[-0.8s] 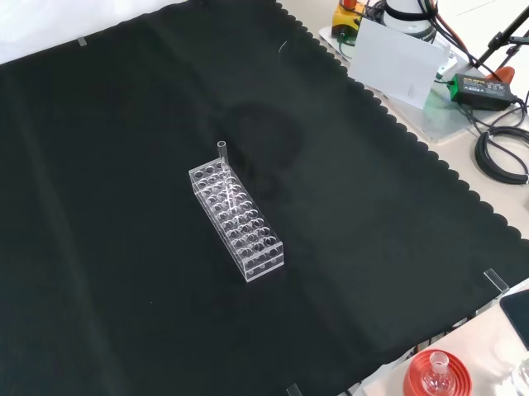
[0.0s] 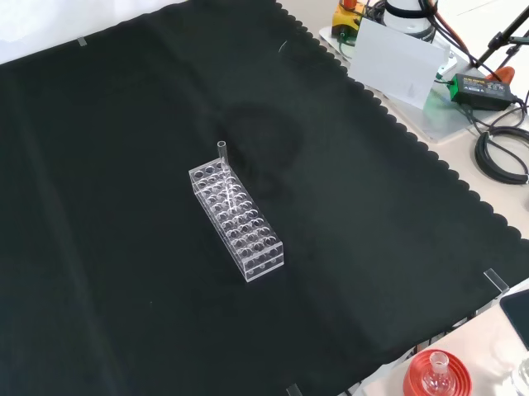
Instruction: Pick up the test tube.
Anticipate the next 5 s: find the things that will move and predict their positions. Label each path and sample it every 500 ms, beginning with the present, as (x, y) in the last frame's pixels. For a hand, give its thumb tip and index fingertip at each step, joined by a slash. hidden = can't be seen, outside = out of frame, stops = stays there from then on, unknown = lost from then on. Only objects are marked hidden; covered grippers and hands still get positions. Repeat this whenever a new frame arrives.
white five-fingered robot hand: outside outside outside outside outside (255, 20)/(192, 10) (257, 50)/(195, 46) (259, 89)/(199, 92) (262, 127)/(203, 138) (262, 141)/(209, 153) (260, 146)/(214, 156)

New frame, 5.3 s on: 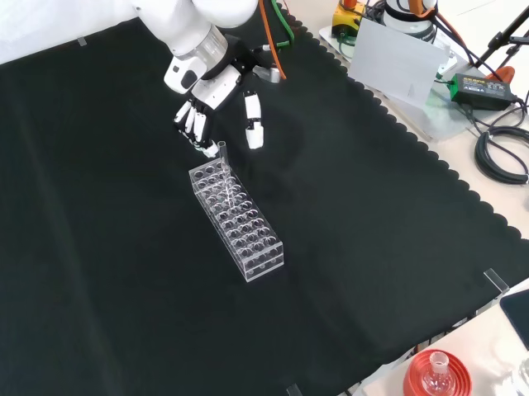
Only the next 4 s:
clear glass test tube: (227, 177) (227, 177) (228, 176) (229, 176) (228, 176) (226, 172) (224, 165) (218, 151) (214, 143)
white five-fingered robot hand: (255, 147)/(214, 154) (252, 150)/(216, 156) (243, 153)/(221, 155) (237, 153)/(221, 155) (235, 153)/(219, 154) (232, 149)/(216, 151) (229, 143)/(213, 145) (226, 132)/(210, 134) (224, 126)/(208, 127)

